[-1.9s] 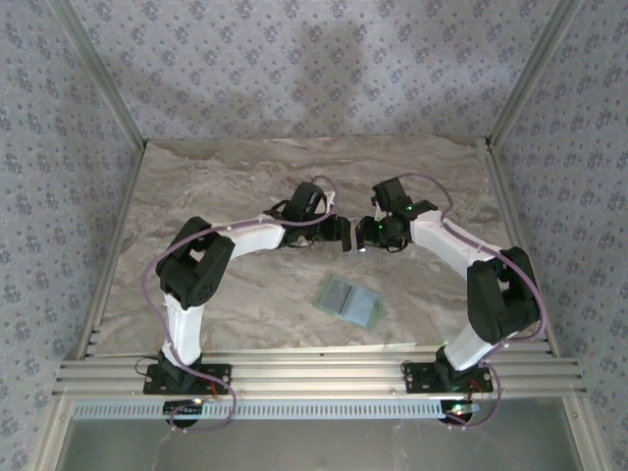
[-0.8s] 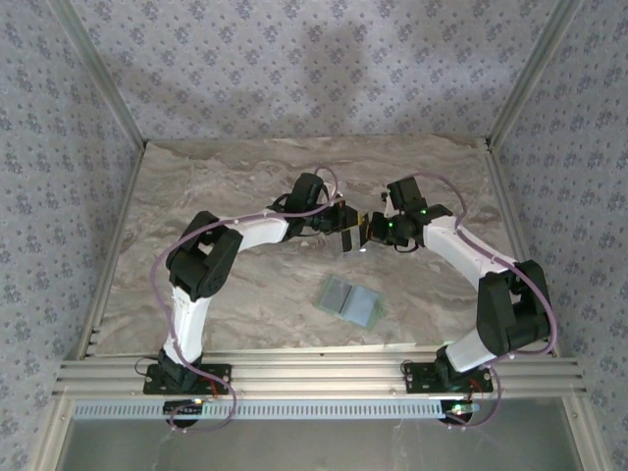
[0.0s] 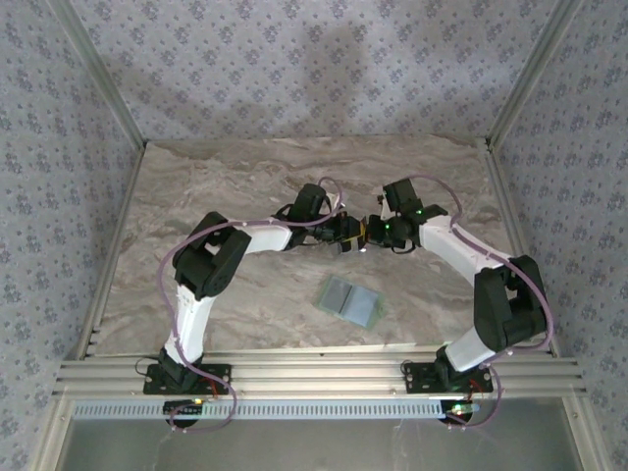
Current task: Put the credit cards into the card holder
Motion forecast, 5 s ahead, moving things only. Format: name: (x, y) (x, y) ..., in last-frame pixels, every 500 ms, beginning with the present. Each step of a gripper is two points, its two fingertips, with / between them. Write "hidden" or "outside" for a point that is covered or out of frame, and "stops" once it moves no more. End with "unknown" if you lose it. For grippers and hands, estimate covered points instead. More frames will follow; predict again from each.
black credit card with gold lettering: (362, 235) (363, 235) (364, 235) (366, 233) (367, 233) (365, 234) (359, 235) (353, 236) (348, 236) stops
robot's left gripper: (363, 233)/(364, 232) (364, 234)/(366, 233) (366, 234)/(368, 233) (367, 233)/(370, 233) (368, 232)/(371, 231) (369, 232)/(372, 232) (366, 231)/(369, 231) (351, 232)/(355, 230) (339, 218)/(342, 215) (334, 223)/(337, 221) (333, 226)/(337, 224)
robot's right gripper: (367, 238)/(368, 238) (366, 238)/(368, 238) (367, 238)/(370, 239) (369, 238)/(371, 239) (370, 236)/(372, 237) (367, 230)/(371, 232) (370, 230)/(378, 233) (364, 238)/(373, 241) (354, 233)/(367, 234) (349, 232)/(360, 233) (349, 235)/(356, 235)

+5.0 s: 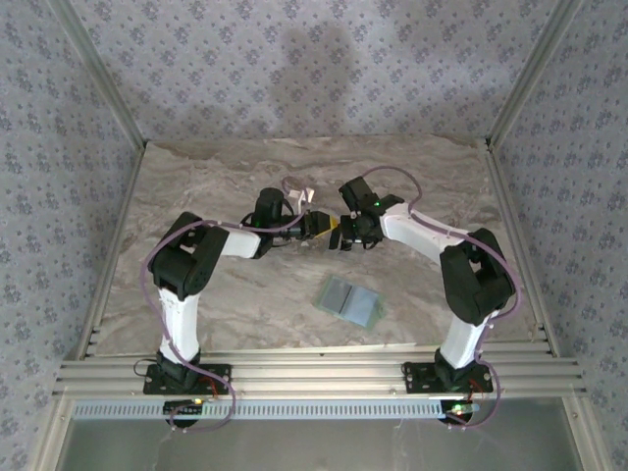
clear plastic card stand: (346, 237) (346, 237) (346, 237) (346, 237) (346, 237) (347, 239) (349, 240) (354, 239) (359, 239) (364, 238) (371, 236)
black credit card with gold lettering: (347, 236) (346, 236) (346, 236) (346, 236) (348, 236) (352, 236) (357, 237) (362, 237) (366, 237) (371, 237) (377, 236)
black credit card: (335, 236) (334, 236) (334, 236) (334, 236) (334, 236) (335, 238) (340, 239) (345, 239) (350, 238) (354, 238) (359, 236)
robot's left gripper: (333, 226)/(337, 224) (333, 226)/(337, 224) (342, 231)/(346, 229) (338, 226)/(341, 224) (338, 226)/(341, 224) (348, 228)/(350, 228) (355, 232)/(355, 232) (360, 237)/(360, 237) (367, 237)/(367, 237) (371, 237)/(372, 237) (376, 237)/(378, 237)
robot's right gripper: (349, 235)/(356, 235) (352, 234)/(353, 234) (358, 230)/(359, 230) (349, 234)/(357, 234) (352, 232)/(353, 232) (356, 230)/(357, 230) (360, 232)/(361, 232) (364, 235)/(364, 235) (370, 235)/(371, 235) (375, 232)/(376, 232) (379, 232)/(382, 233)

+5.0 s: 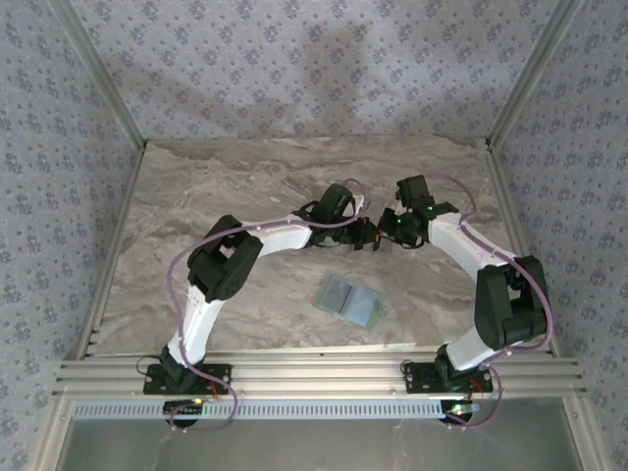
clear plastic card stand: (371, 236) (372, 236) (373, 235) (372, 235) (371, 235) (370, 235) (365, 237) (356, 240) (351, 240) stops
black credit card with gold lettering: (377, 236) (378, 236) (377, 235) (375, 235) (372, 235) (369, 235) (363, 237) (354, 240) stops
black credit card: (359, 236) (361, 235) (361, 234) (360, 234) (358, 234) (356, 234) (350, 235) (341, 238) stops
black credit card: hidden hidden (389, 233) (400, 239) (419, 251) (438, 262) (450, 269) stops
robot's left gripper: (376, 237)/(378, 237) (378, 236)/(380, 236) (378, 235)/(380, 235) (379, 234)/(380, 234) (379, 234)/(380, 234) (373, 234)/(376, 234) (367, 235)/(370, 234) (348, 237)/(352, 236) (325, 230)/(331, 228) (328, 233)/(337, 232) (328, 238)/(337, 239)
robot's right gripper: (379, 232)/(382, 233) (380, 231)/(384, 233) (382, 231)/(383, 231) (382, 229)/(383, 230) (381, 227)/(382, 228) (381, 225)/(382, 226) (383, 225)/(385, 226) (360, 228)/(373, 231) (349, 231)/(365, 231) (352, 239)/(366, 239) (356, 239)/(360, 239)

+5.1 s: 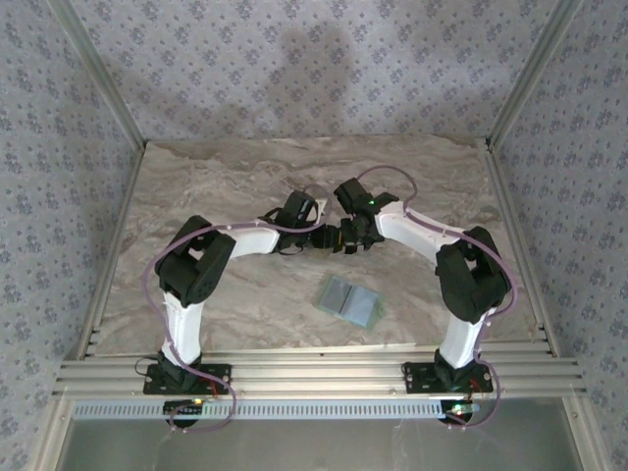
black credit card with gold lettering: (351, 240) (354, 239) (361, 238) (360, 267) (357, 290) (356, 298) (355, 299) (354, 300) stops
robot's left gripper: (328, 238)/(338, 238) (329, 236)/(338, 236) (324, 239)/(334, 238) (316, 243)/(327, 243) (325, 270)/(333, 272) (324, 275)/(333, 278) stops
robot's right gripper: (357, 238)/(359, 238) (356, 235)/(357, 235) (366, 232)/(366, 232) (369, 265)/(370, 265) (362, 290)/(363, 290) (364, 298)/(365, 298) (362, 298)/(363, 298) (363, 298)/(363, 298) (364, 300)/(365, 300) stops

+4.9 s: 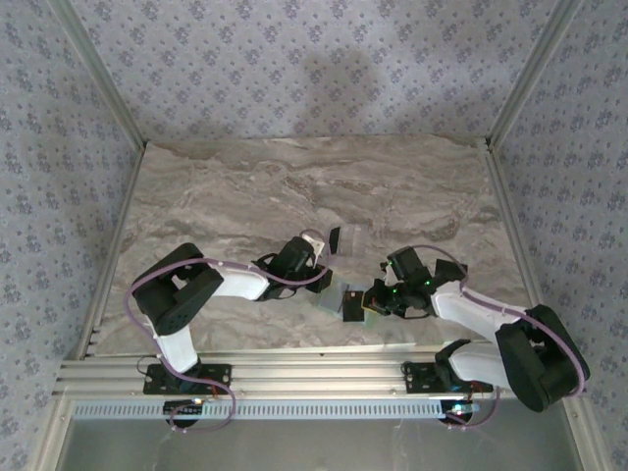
black credit card with gold lettering: (353, 306) (350, 299) (349, 297) (349, 299) (348, 301) (346, 301) (341, 301) (337, 301) stops
robot's left gripper: (326, 275)/(331, 277) (326, 275)/(331, 277) (326, 276)/(331, 277) (321, 282)/(326, 283) (319, 287)/(326, 289) stops
robot's right gripper: (363, 305)/(364, 305) (361, 296)/(362, 296) (355, 295)/(355, 296) (358, 298)/(358, 298) (359, 300)/(359, 301) (358, 300)/(359, 300) (354, 302)/(355, 302) (345, 301)/(346, 301) (337, 297)/(347, 298) (354, 289)/(364, 288) (358, 294)/(368, 293)

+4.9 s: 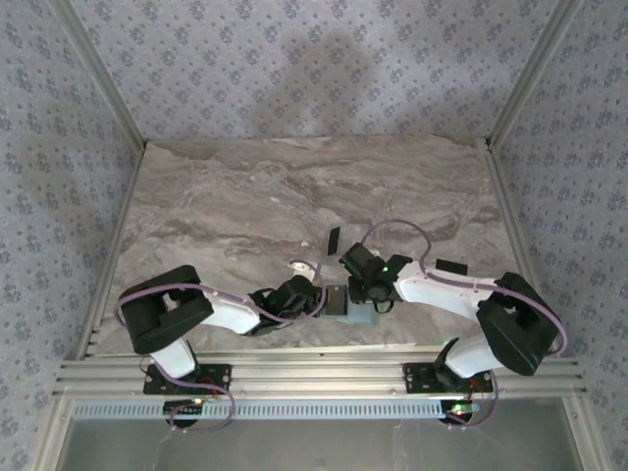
black credit card with gold lettering: (336, 300) (333, 300) (330, 300) (329, 300) (327, 299) stops
robot's left gripper: (317, 291)/(325, 293) (317, 291)/(325, 293) (317, 291)/(325, 293) (317, 291)/(324, 293) (311, 290)/(319, 291) (293, 292)/(303, 292) (277, 295)/(289, 294) (269, 260)/(284, 257) (285, 220)/(298, 214) (303, 229)/(315, 226) (315, 236)/(325, 234)
robot's right gripper: (357, 293)/(368, 292) (362, 295)/(367, 295) (356, 294)/(357, 294) (332, 294)/(339, 294) (325, 292)/(339, 291) (306, 287)/(320, 286) (295, 264)/(306, 262) (325, 233)/(335, 234) (333, 238)/(343, 238) (335, 241)/(340, 241) (337, 243)/(339, 243)

